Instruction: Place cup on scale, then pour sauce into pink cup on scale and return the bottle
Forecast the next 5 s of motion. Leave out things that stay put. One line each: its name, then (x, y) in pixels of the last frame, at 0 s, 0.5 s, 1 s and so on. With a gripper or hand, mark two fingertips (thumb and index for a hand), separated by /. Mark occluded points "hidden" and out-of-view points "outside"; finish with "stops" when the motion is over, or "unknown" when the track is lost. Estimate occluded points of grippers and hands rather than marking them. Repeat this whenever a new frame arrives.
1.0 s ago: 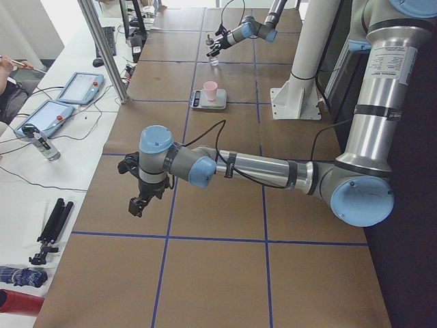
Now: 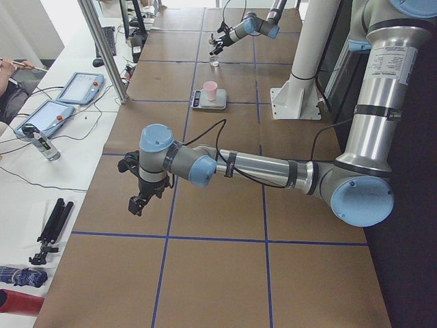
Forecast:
robot's left gripper: (139, 214)/(158, 198) (139, 213)/(158, 197) (138, 211)/(157, 195) (138, 209)/(157, 194) (140, 208)/(159, 193) (140, 207)/(160, 192) (141, 210)/(160, 194) (148, 228)/(165, 210) (170, 245)/(184, 224) (177, 252)/(188, 229) (178, 253)/(191, 230)
robot's right gripper: (211, 55)/(214, 47) (217, 54)/(219, 46) (225, 48)/(227, 39) (234, 33)/(235, 23) (228, 24)/(228, 14) (214, 16)/(214, 6) (211, 4)/outside (219, 2)/outside (220, 3)/outside (223, 7)/(221, 2) (220, 8)/(219, 3)

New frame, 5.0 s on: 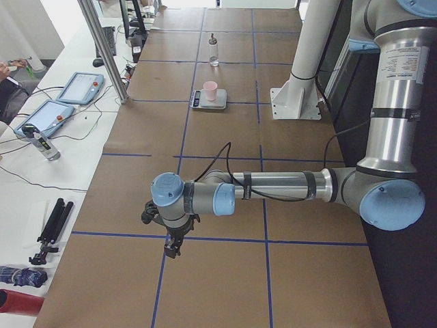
human hand on the left: (21, 61)/(27, 64) (18, 55)/(24, 58) (16, 48)/(21, 52) (13, 42)/(18, 46) (15, 47)/(20, 50) (17, 51)/(22, 55) (17, 54)/(21, 57) (17, 57)/(21, 60) (18, 60)/(22, 63) stops
human hand on the right: (5, 66)/(10, 70) (9, 66)/(13, 71) (12, 67)/(16, 73) (15, 68)/(19, 74) (28, 68)/(34, 73) (39, 68)/(47, 71) (37, 64)/(42, 68) (35, 62)/(39, 67) (35, 66)/(40, 71) (36, 69)/(40, 73) (36, 70)/(41, 74)
robot's left gripper: (178, 253)/(191, 230) (177, 251)/(190, 228) (177, 251)/(189, 228) (178, 244)/(186, 219) (175, 235)/(184, 211) stops

